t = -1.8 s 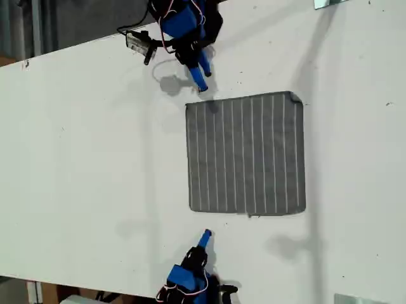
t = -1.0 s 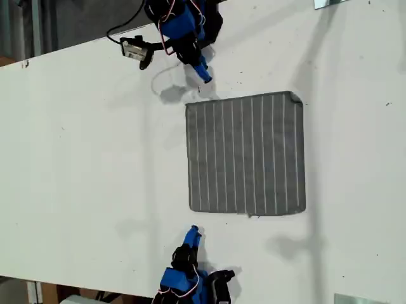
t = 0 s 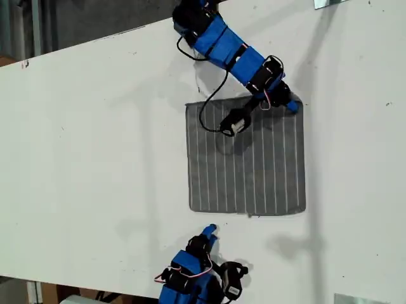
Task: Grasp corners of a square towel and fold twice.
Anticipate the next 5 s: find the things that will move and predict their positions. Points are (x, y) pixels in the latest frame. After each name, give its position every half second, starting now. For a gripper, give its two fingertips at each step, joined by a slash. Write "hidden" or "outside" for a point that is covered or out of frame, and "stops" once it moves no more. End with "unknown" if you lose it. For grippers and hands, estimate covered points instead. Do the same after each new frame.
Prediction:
gray striped towel: (246, 155) (247, 156) (241, 161) (239, 162) (239, 162) (239, 162) (239, 162) (239, 162) (239, 161) (235, 160) (231, 159)
robot's left gripper: (215, 226)/(215, 232) (218, 225)/(218, 231) (229, 219)/(228, 225) (267, 218)/(263, 224) (290, 201)/(283, 209) (294, 206)/(288, 214) (300, 208)/(293, 216) (299, 197)/(293, 206) (295, 198)/(292, 207) (295, 196)/(294, 205) (273, 207)/(272, 208)
robot's right gripper: (269, 90)/(286, 105) (280, 101)/(281, 102) (254, 114)/(254, 114) (249, 118)/(249, 119) (251, 117)/(251, 117) (251, 116)/(252, 117) (254, 117)/(254, 117) (254, 117)/(254, 117) (256, 116)/(256, 116) (257, 115)/(257, 115) (262, 114)/(262, 114)

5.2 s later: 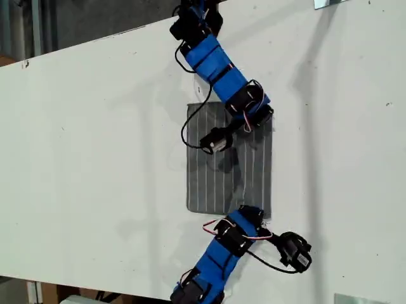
gray striped towel: (230, 158) (222, 158) (214, 157) (203, 157) (189, 158) (188, 156) (191, 156) (195, 155) (199, 156) (196, 155) (193, 146)
robot's left gripper: (263, 207)/(263, 207) (265, 201)/(265, 201) (242, 200)/(241, 200) (191, 202)/(191, 202) (171, 201)/(171, 201) (182, 199)/(182, 199) (196, 200)/(196, 200) (201, 197)/(201, 198) (192, 210)/(190, 218) (187, 224)/(187, 232) (195, 224)/(195, 231)
robot's right gripper: (260, 111)/(260, 111) (252, 95)/(252, 95) (239, 101)/(239, 101) (194, 108)/(194, 108) (170, 113)/(170, 113) (177, 103)/(177, 103) (201, 99)/(201, 99) (204, 100)/(204, 101) (200, 94)/(210, 112) (188, 89)/(196, 106) (190, 90)/(191, 91)

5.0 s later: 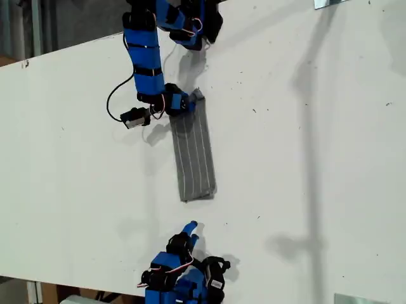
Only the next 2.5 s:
gray striped towel: (193, 146) (189, 124) (187, 132) (184, 142) (185, 145) (185, 146)
robot's left gripper: (195, 224)/(195, 231) (205, 229)/(206, 236) stops
robot's right gripper: (190, 90)/(191, 91) (191, 71)/(192, 72) (176, 86)/(176, 87) (173, 143)/(173, 144) (173, 148)/(182, 162) (171, 104)/(173, 122)

